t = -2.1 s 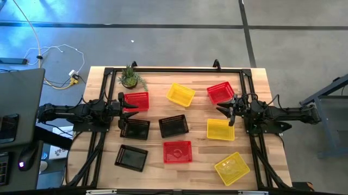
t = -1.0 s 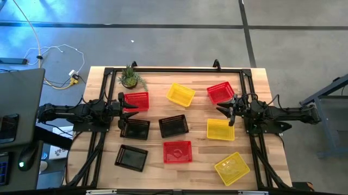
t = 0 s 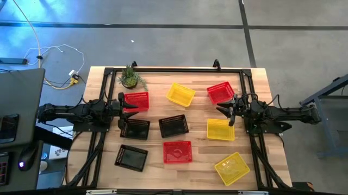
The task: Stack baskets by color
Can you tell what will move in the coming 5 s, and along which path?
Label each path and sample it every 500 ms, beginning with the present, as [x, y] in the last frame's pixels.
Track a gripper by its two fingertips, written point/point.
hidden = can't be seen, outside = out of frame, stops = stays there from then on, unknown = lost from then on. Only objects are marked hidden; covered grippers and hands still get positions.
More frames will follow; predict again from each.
robot's left gripper: [139, 108]/[139, 112] [139, 108]/[139, 112] [139, 108]/[139, 114] [137, 104]/[137, 110] [138, 101]/[139, 108] [139, 103]/[140, 110] [137, 113]/[138, 119] [138, 118]/[138, 124] [139, 118]/[140, 124] [138, 120]/[138, 124] [138, 122]/[138, 122]

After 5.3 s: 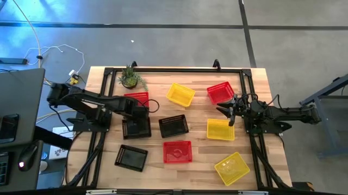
black plastic basket: [136, 128] [132, 128] [127, 145] [126, 155] [127, 160] [129, 161] [130, 159] [131, 158] [132, 158] stops
robot's left gripper: [137, 119]/[137, 119] [133, 120]/[133, 120] [131, 135]/[131, 135] [130, 145]/[130, 145] [134, 150]/[134, 150] [134, 150]/[134, 150] [135, 149]/[135, 149] [137, 146]/[136, 147] [137, 145]/[136, 148] [136, 147]/[136, 147] [136, 148]/[136, 148]

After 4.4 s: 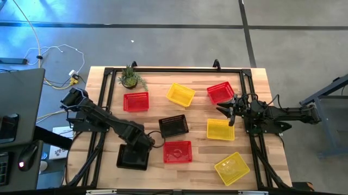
robot's left gripper: [136, 147]/[136, 148] [136, 149]/[136, 149] [138, 144]/[138, 146] [142, 139]/[141, 142] [144, 126]/[144, 130] [147, 118]/[147, 122] [149, 114]/[149, 118] stops
robot's right gripper: [216, 108]/[217, 105] [216, 108]/[217, 105] [216, 108]/[217, 105] [216, 108]/[217, 105] [216, 108]/[217, 105] [219, 102]/[219, 99] [215, 100]/[215, 97] [199, 113]/[199, 109] [190, 129]/[189, 125] [184, 144]/[183, 137] [183, 148]/[181, 141]

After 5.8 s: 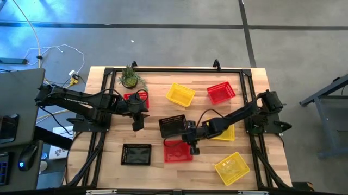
red plastic basket: [178, 151] [180, 150] [185, 134] [195, 99] [204, 83] [211, 78] [218, 82] [223, 88] [221, 90] [219, 90] [215, 88]
red plastic basket: [221, 93] [221, 93] [221, 93] [221, 93] [221, 93] [221, 93] [221, 93] [221, 93] [220, 93] [219, 92] [214, 90]
robot's right gripper: [183, 142]/[183, 141] [184, 143]/[184, 143] [190, 124]/[190, 124] [204, 90]/[204, 90] [214, 77]/[214, 77] [219, 70]/[219, 70] [223, 75]/[223, 75] [228, 79]/[228, 79] [225, 80]/[225, 80] [224, 83]/[224, 83] [222, 81]/[222, 81]

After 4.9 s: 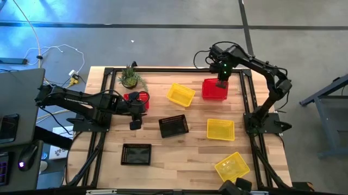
red plastic basket: [215, 88] [215, 87] [212, 80] [212, 81] [213, 83] [214, 85] [215, 86] [215, 87] stops
robot's right gripper: [222, 81]/[222, 81] [221, 79]/[221, 79] [219, 74]/[219, 74] [219, 77]/[219, 77] [222, 79]/[222, 79] [222, 79]/[222, 79] [223, 80]/[223, 80] [221, 81]/[221, 81] [221, 82]/[221, 82] [222, 83]/[223, 80] [222, 83]/[224, 80]

